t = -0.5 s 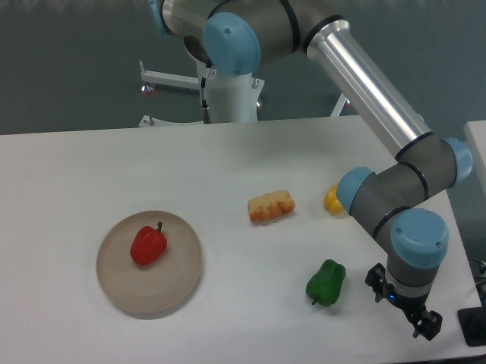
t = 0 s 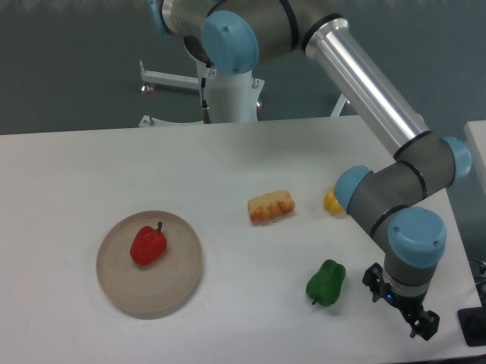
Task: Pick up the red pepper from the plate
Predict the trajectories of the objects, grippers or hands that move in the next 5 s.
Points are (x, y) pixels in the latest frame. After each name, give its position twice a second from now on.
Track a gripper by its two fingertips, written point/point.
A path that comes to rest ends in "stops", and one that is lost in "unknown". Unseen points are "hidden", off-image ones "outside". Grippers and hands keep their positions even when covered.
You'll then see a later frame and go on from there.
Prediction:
red pepper: (148, 246) (148, 246) (148, 246) (148, 246) (148, 246) (148, 246) (148, 246) (148, 246) (148, 247) (149, 248) (183, 251)
gripper: (417, 333)/(381, 300) (384, 305)/(349, 271) (304, 274)/(269, 244) (223, 260)/(191, 232) (175, 249)/(147, 222) (166, 246)/(136, 222) (166, 252)/(136, 229) (166, 254)/(137, 230) (163, 252)/(140, 234) (160, 250)/(143, 236) (186, 255)/(170, 241)

